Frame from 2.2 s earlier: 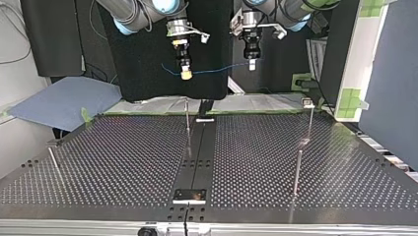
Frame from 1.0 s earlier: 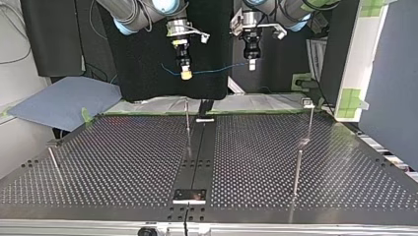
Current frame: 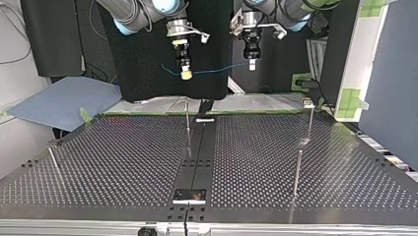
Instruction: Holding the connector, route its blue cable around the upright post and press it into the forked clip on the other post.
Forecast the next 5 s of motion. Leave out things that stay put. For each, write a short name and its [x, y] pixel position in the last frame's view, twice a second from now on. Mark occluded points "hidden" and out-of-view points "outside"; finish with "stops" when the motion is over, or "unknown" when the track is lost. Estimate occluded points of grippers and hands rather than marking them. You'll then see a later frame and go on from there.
blue cable: [214, 71] [214, 71] [214, 71] [214, 71] [214, 71] [214, 70] [214, 70] [214, 69] [214, 69] [208, 75] [206, 83]
robot's left gripper: [252, 68] [252, 68] [252, 68] [252, 68] [252, 68] [252, 68] [251, 68] [251, 68] [251, 68] [247, 69] [251, 80]
robot's right gripper: [187, 75] [187, 75] [187, 75] [187, 75] [187, 75] [187, 75] [186, 73] [187, 73] [187, 73] [179, 75] [167, 88]

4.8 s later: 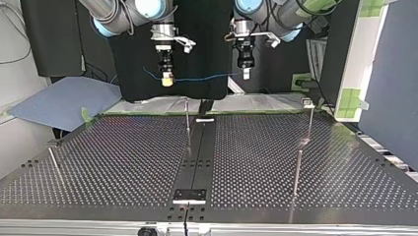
blue cable: [204, 79] [209, 89] [219, 96] [229, 110] [247, 125] [258, 142] [266, 153] [269, 158] [266, 156] [262, 154] [257, 150]
robot's left gripper: [246, 77] [258, 85] [270, 98] [289, 114] [325, 134] [344, 164] [351, 183] [362, 189] [340, 182] [326, 174] [315, 170]
robot's right gripper: [168, 82] [168, 97] [177, 102] [181, 114] [191, 127] [201, 139] [212, 151] [215, 153] [215, 149] [215, 143] [215, 136]

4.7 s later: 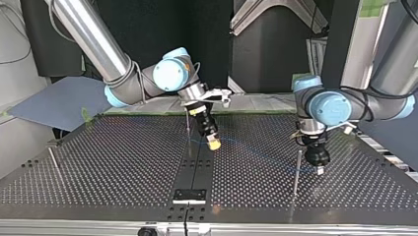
blue cable: [260, 153] [256, 148] [251, 143] [247, 139] [247, 137] [246, 136] [246, 135] [246, 136] [248, 137] [249, 137] [251, 138]
robot's left gripper: [320, 172] [315, 170] [305, 166] [300, 165] [298, 164] stops
robot's right gripper: [215, 141] [214, 129] [210, 118] [205, 106] [205, 97] [199, 89] [190, 81] [183, 73] [180, 73] [177, 78] [171, 81]

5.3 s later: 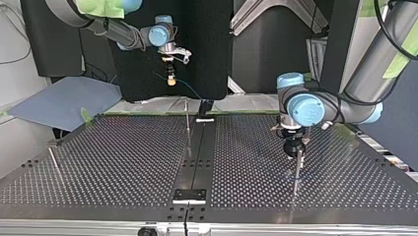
robot's left gripper: [296, 162] [293, 160] [291, 149] [297, 129] [308, 110] [331, 123] [323, 137] [310, 147] [313, 151] [315, 147] [320, 145]
robot's right gripper: [172, 81] [172, 79] [164, 82] [161, 83] [163, 83] stops

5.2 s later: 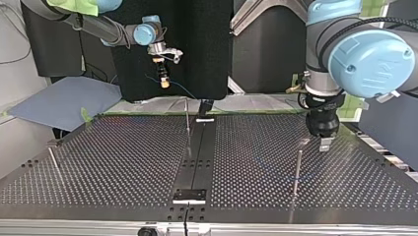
robot's left gripper: [321, 141] [321, 141] [289, 147] [257, 144] [244, 142] [257, 149] [259, 164] [265, 166] [264, 163] [260, 160] [259, 150]

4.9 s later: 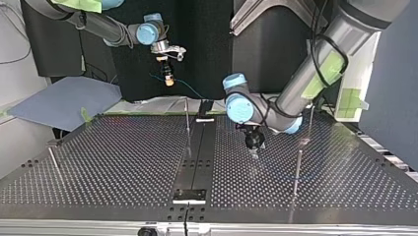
blue cable: [256, 140] [257, 140] [257, 140] [258, 140] [258, 140] [259, 140] [259, 140] [260, 140] [261, 139] [263, 138] [265, 138]
robot's left gripper: [259, 152] [262, 146] [261, 139] [256, 129] [253, 121] [241, 108] [231, 106] [222, 101] [214, 98] stops

